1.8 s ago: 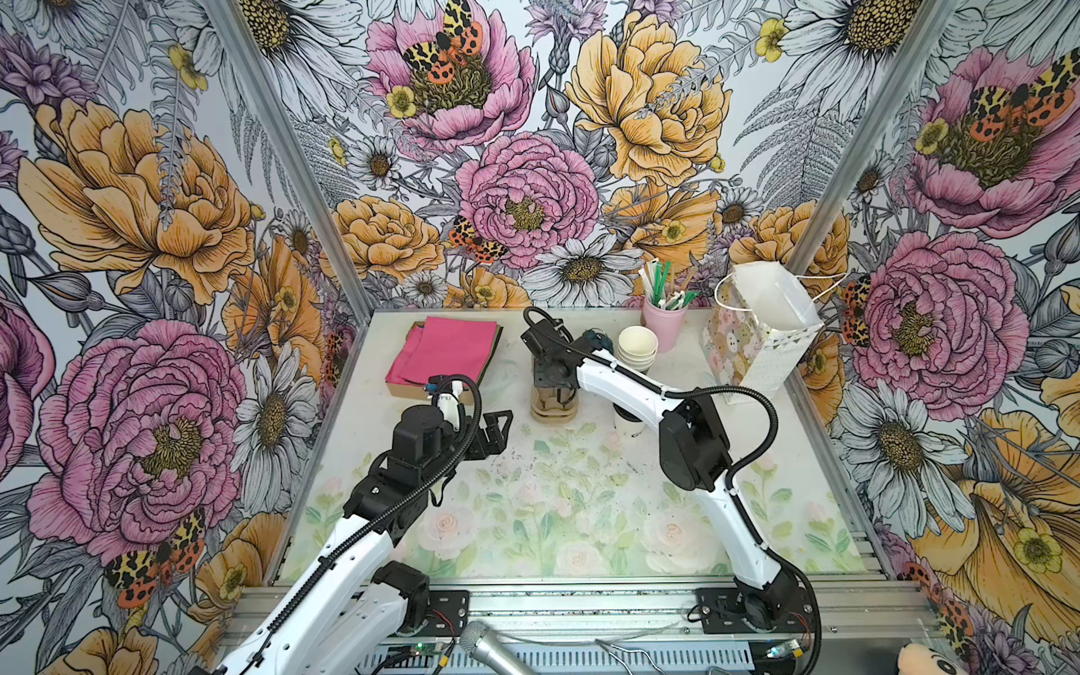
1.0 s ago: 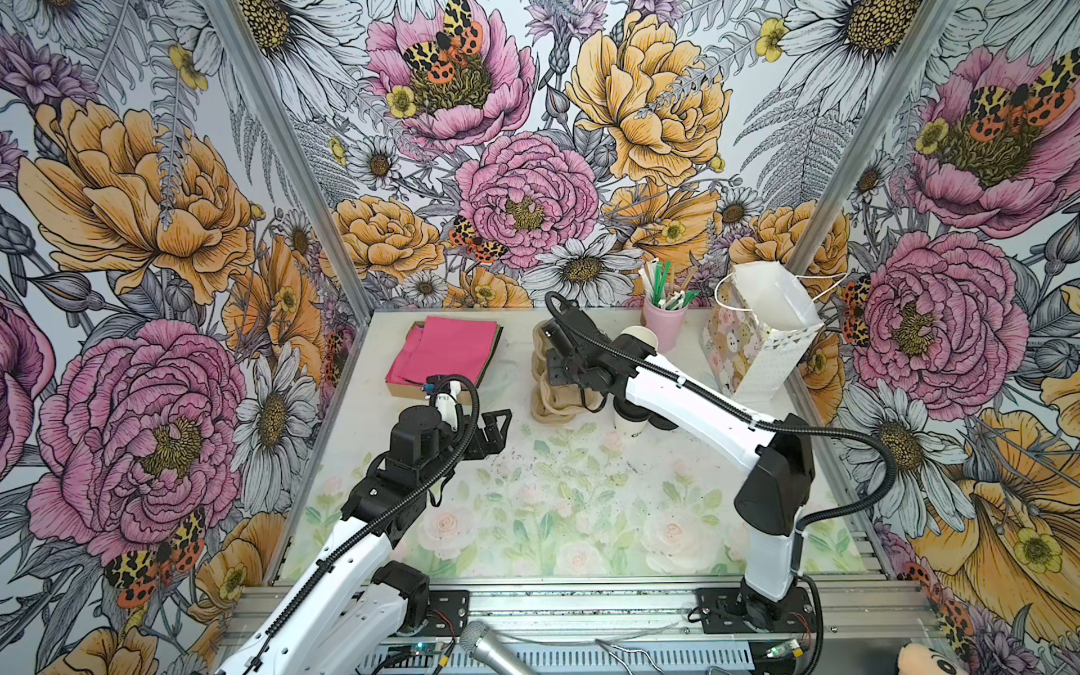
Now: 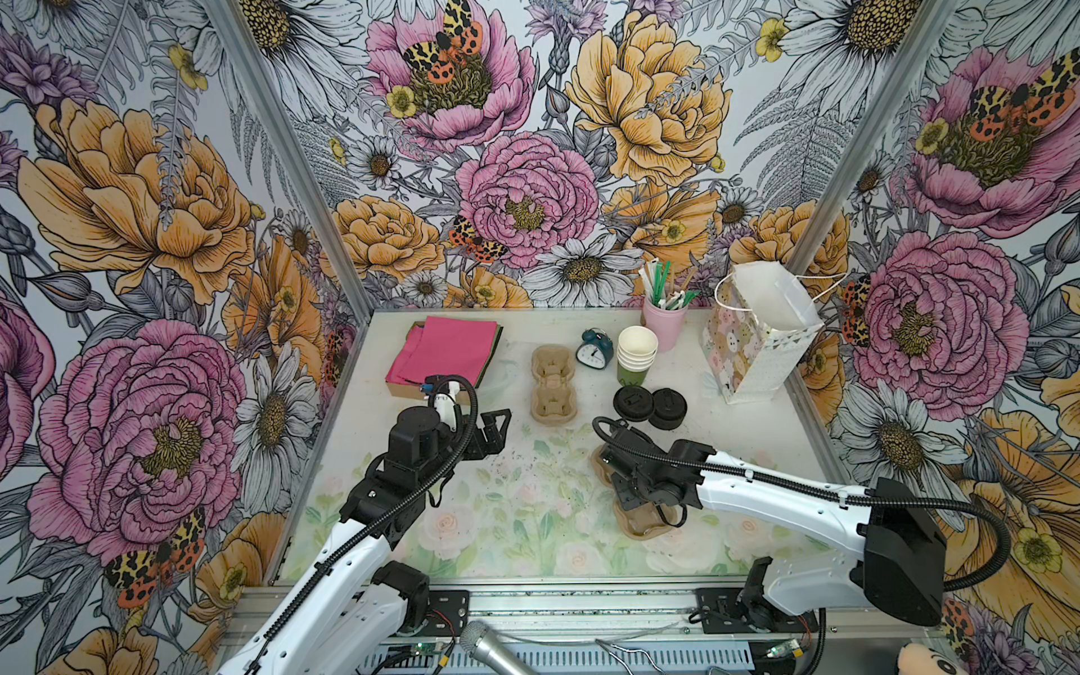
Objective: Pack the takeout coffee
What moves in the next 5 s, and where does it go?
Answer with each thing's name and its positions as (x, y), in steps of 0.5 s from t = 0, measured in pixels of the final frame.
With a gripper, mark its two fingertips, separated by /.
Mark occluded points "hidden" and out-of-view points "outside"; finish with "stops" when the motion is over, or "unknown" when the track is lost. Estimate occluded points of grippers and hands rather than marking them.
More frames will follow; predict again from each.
patterned paper gift bag: (758, 332) (758, 332) (758, 332) (758, 332) (757, 332) (753, 331) (752, 308) (722, 280) (658, 291) (651, 308) (650, 320)
robot's left gripper: (470, 417)/(509, 413) (470, 418)/(509, 413) (470, 418)/(509, 413) (470, 417)/(509, 413) (471, 418)/(510, 414) (470, 417)/(508, 413) (470, 417)/(508, 413) (479, 415)/(516, 410) (514, 382)/(540, 380) (527, 395)/(541, 394) (524, 388)/(530, 388)
robot's right gripper: (623, 486)/(636, 481) (616, 501)/(649, 487) (652, 373)/(693, 371) (737, 288)/(769, 294) (738, 295)/(760, 298) (737, 293)/(742, 293) (755, 269)/(756, 269) (737, 223)/(738, 223) (685, 248)/(685, 248) (673, 276)/(674, 276) (678, 285)/(678, 285)

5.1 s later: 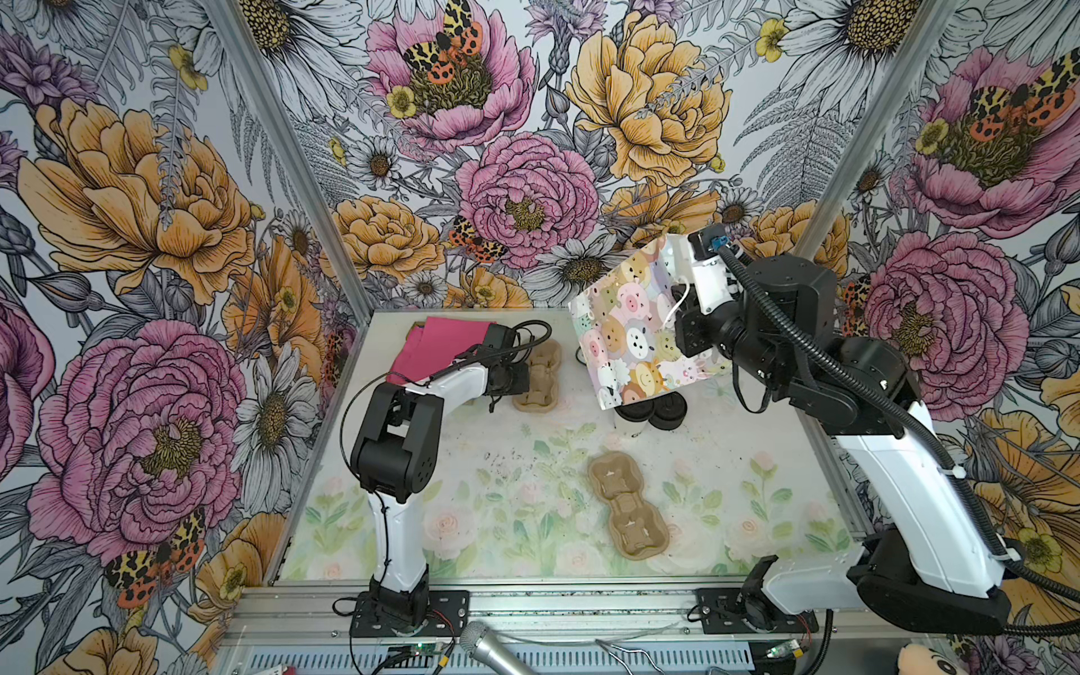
patterned paper gift bag: (650, 322) (604, 351) (564, 381) (528, 422) (505, 456) (491, 472) (474, 483) (464, 484) (464, 484) (467, 482) (484, 460)
robot's left gripper: (518, 383)/(523, 383) (502, 365)/(520, 363) (434, 326)/(468, 316) (388, 359)/(432, 346) (382, 370)/(424, 356) (387, 376)/(430, 365) stops
robot's right gripper: (673, 290)/(673, 289) (632, 316)/(632, 315) (585, 344)/(586, 344) (511, 402)/(512, 402) (465, 432)/(483, 414) (444, 436)/(474, 404) (429, 457)/(460, 421) (433, 453)/(465, 414) (482, 415)/(522, 383) (473, 437)/(493, 419) (502, 406)/(502, 406)

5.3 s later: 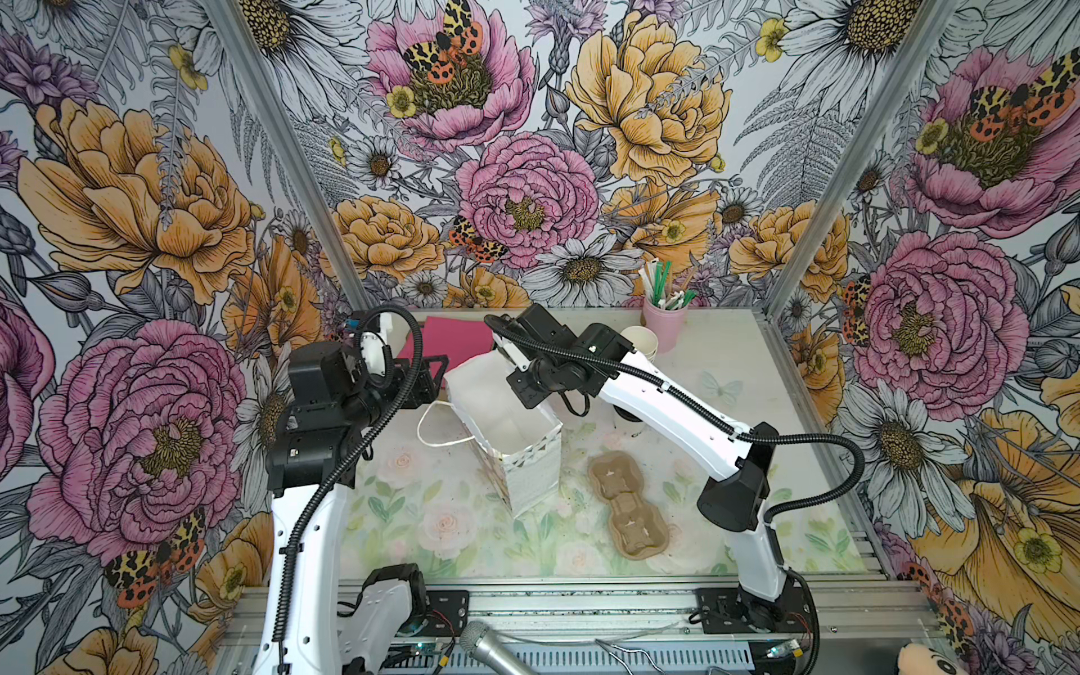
robot's left gripper: (409, 361)/(446, 360) (438, 345)/(466, 349) (457, 352)/(479, 357) (463, 362)/(470, 363) stops
robot's right gripper: (522, 382)/(523, 382) (525, 378)/(525, 378) (522, 376)/(522, 375) (520, 377)/(521, 375) (532, 348)/(555, 332) (611, 422)/(648, 406) (616, 476)/(644, 468) (614, 500)/(638, 491) (614, 503)/(633, 496) stops

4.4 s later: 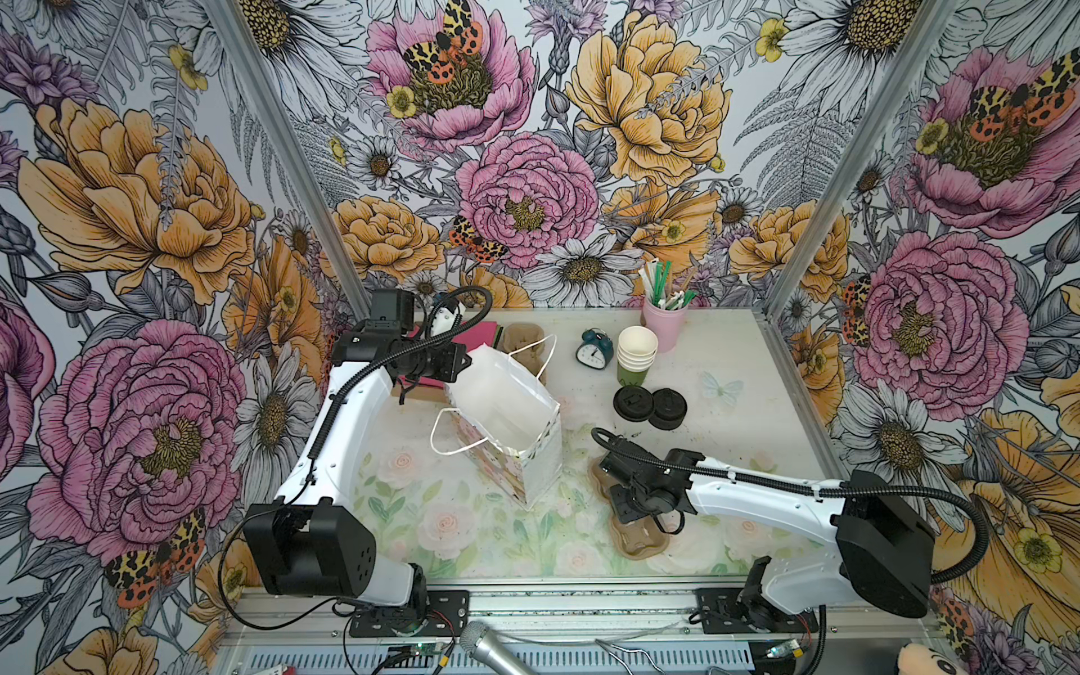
brown pulp cup carrier: (628, 505) (627, 500) (625, 486) (614, 412) (542, 373) (503, 364) (503, 383) (510, 394) (518, 405) (521, 410) (523, 413)
robot's left gripper: (469, 362)/(470, 362) (469, 362)/(470, 362) (469, 362)/(470, 362) (470, 361)/(471, 361) (471, 360)/(472, 361) (472, 359)/(473, 359) (471, 358)/(472, 358) (474, 353)/(474, 353) (483, 352)/(484, 352) stops
robot's right gripper: (617, 507)/(635, 500) (618, 505)/(631, 500) (614, 488)/(627, 483) (609, 414)/(622, 408) (528, 370)/(542, 361) (491, 364)/(504, 356) (495, 390)/(507, 381) (505, 401)/(517, 391) (512, 412)/(524, 403) stops

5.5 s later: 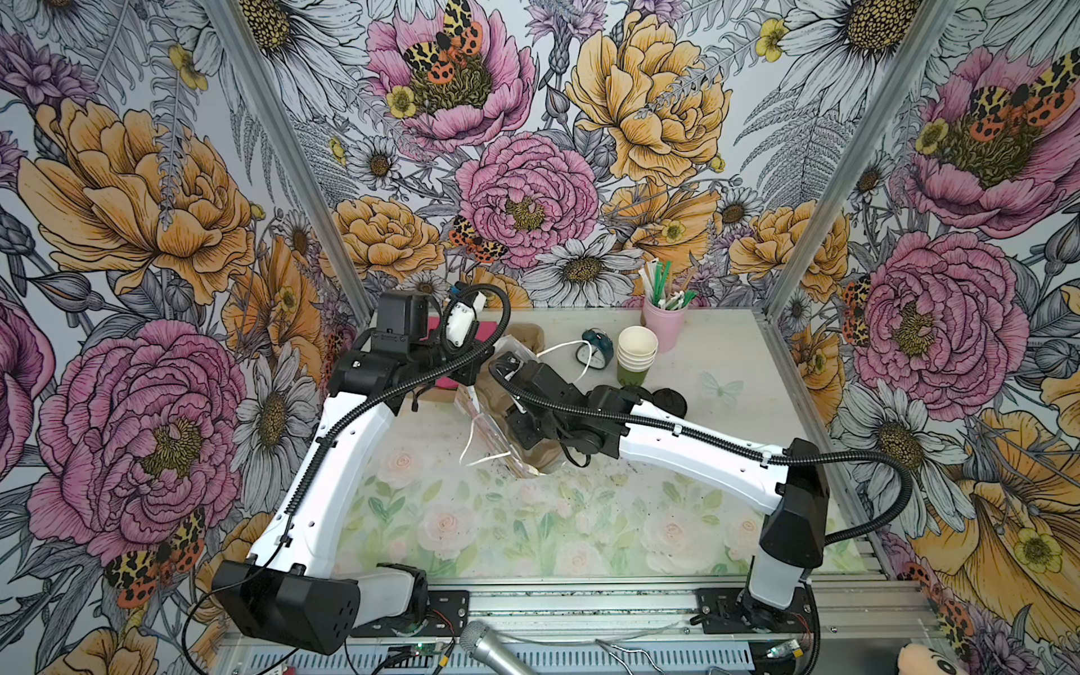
robot's right gripper: (511, 414)/(523, 406) (511, 423)/(523, 414) (509, 428)/(520, 420) (512, 428)/(523, 420) (509, 434)/(520, 427) (511, 435)/(522, 427) (511, 436)/(522, 429) (510, 435)/(522, 427) (509, 432)/(530, 420) (503, 428)/(533, 411) (499, 418)/(533, 397)

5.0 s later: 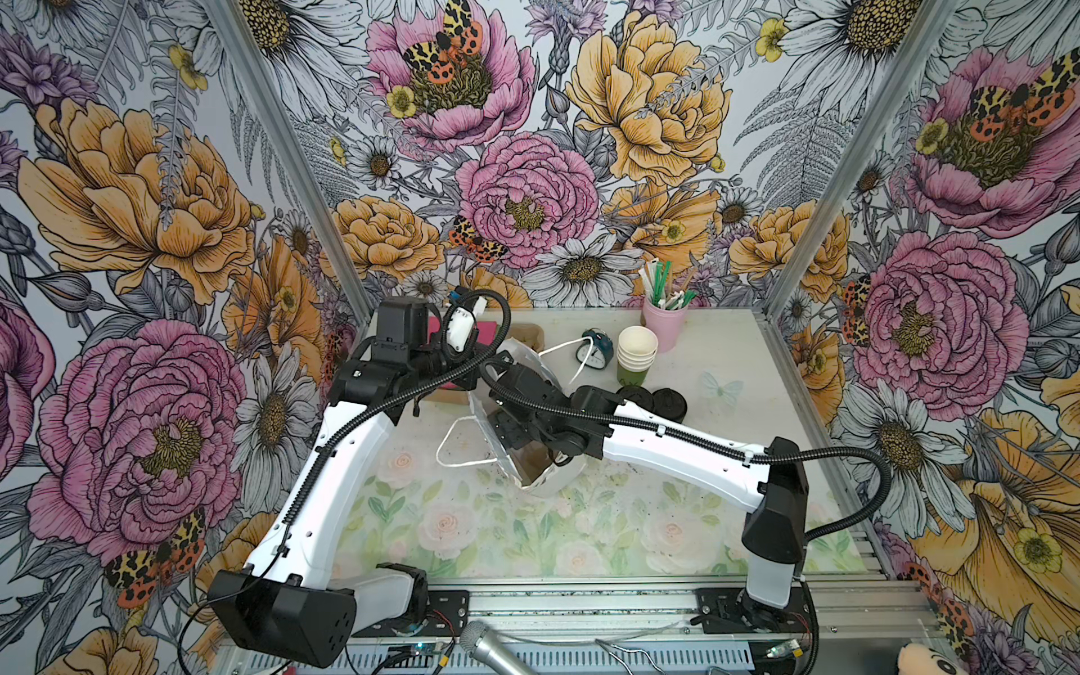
brown pulp cup carrier: (525, 435) (535, 439) (538, 429) (542, 424) (531, 414) (533, 413) (533, 415) hidden hidden hidden hidden
patterned paper gift bag: (528, 417) (536, 421) (540, 427) (540, 435) (527, 434) (530, 427) (537, 417) (532, 407) stops
robot's left gripper: (494, 352)/(495, 353) (500, 358)/(501, 358) (511, 366)/(512, 367) (504, 375)/(505, 376) (502, 369)/(503, 370) (506, 365)/(507, 365) (506, 355)/(507, 355) (484, 352)/(490, 349) (470, 344)/(492, 335) (454, 340)/(494, 337) (445, 350)/(487, 351)
robot's right gripper: (499, 418)/(533, 397) (506, 423)/(542, 400) (497, 416)/(535, 390) (519, 420)/(551, 390) (537, 396)/(572, 365) (593, 356)/(633, 338) (631, 340)/(674, 334) (631, 362)/(671, 358) (630, 369)/(672, 364) (623, 396)/(664, 385) (616, 402)/(655, 390)

